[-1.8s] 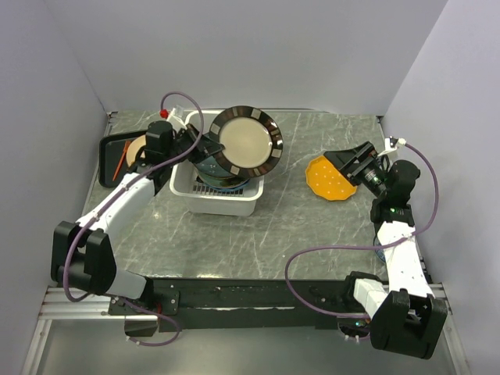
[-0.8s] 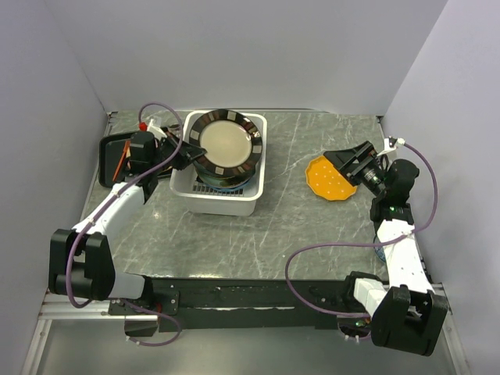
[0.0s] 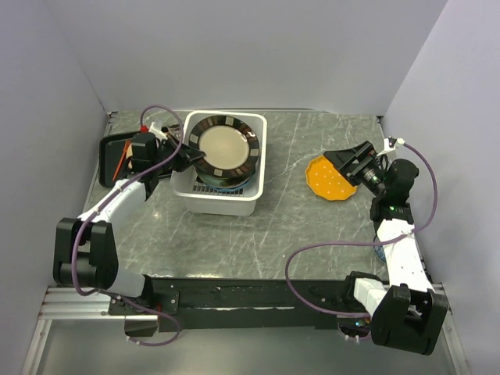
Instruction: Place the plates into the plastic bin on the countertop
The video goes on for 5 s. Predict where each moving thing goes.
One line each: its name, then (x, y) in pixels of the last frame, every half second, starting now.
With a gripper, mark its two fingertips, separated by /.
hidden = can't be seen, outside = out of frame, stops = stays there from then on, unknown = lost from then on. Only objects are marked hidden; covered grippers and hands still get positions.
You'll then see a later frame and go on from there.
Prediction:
robot's left gripper: (203, 153)/(203, 153) (204, 157)/(204, 157) (202, 159)/(209, 146) (186, 156)/(199, 140) (184, 152)/(199, 137) (185, 146)/(200, 133) (216, 145)/(233, 137) (243, 152)/(262, 148) (262, 155)/(282, 155) stops
robot's right gripper: (326, 152)/(335, 163) (326, 152)/(334, 164) (325, 152)/(334, 164) (326, 151)/(334, 163) (326, 152)/(334, 163) (326, 154)/(336, 167) (330, 160)/(343, 174) (341, 169)/(355, 186) (346, 177)/(359, 194) (346, 183)/(354, 195) (347, 188)/(352, 194)

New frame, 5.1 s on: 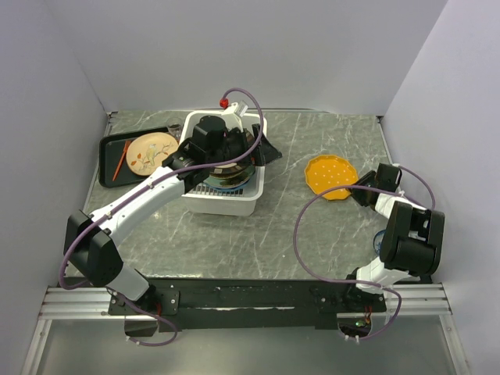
orange polka-dot plate: (330, 177) (327, 175) (326, 176) (325, 181) (331, 174) (328, 167) (323, 163) (315, 162) (307, 165) stops
robot's left gripper: (261, 154)/(281, 154) (260, 155)/(280, 155) (260, 154)/(280, 155) (260, 155)/(280, 155) (261, 158)/(282, 158) (264, 162)/(284, 162) (266, 165)/(286, 164) (268, 166)/(288, 165) (271, 165)/(290, 164) (277, 167)/(288, 166) (280, 164)/(282, 164)
robot's right gripper: (347, 188)/(352, 194) (343, 190)/(345, 192) (343, 191)/(344, 192) (344, 194)/(345, 195) (354, 185)/(355, 187) (352, 178)/(353, 179) (348, 174)/(349, 175) (342, 170)/(343, 171) (332, 171)/(333, 172) stops

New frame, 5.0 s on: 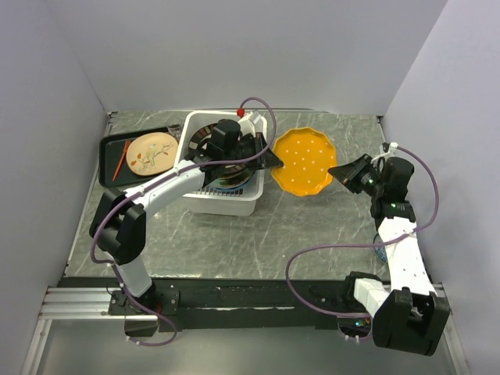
orange polka-dot plate: (304, 162) (301, 170) (299, 171) (290, 167) (270, 153) (248, 143) (237, 140) (229, 139) (226, 141) (225, 143) (223, 144)
robot's left gripper: (280, 164)/(282, 164) (278, 169)/(281, 169) (277, 172)/(280, 171) (269, 166)/(272, 166) (246, 156)/(249, 155) (225, 150)/(227, 148) (214, 148)/(216, 146) (208, 151)/(210, 149) (207, 151)/(209, 148) (206, 153)/(208, 151) (204, 154)/(208, 150)
robot's right gripper: (330, 169)/(331, 170) (323, 156)/(334, 168) stops

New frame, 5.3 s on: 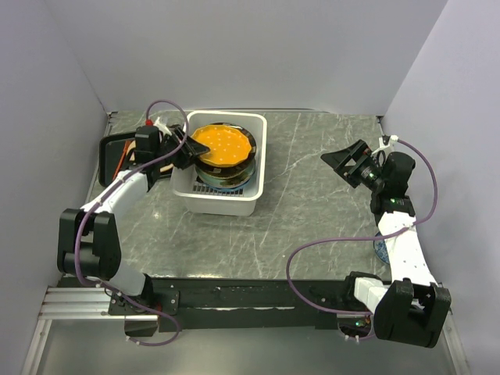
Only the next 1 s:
robot's left gripper: (202, 156)/(209, 149) (192, 156)/(207, 141) (177, 146)/(195, 133)

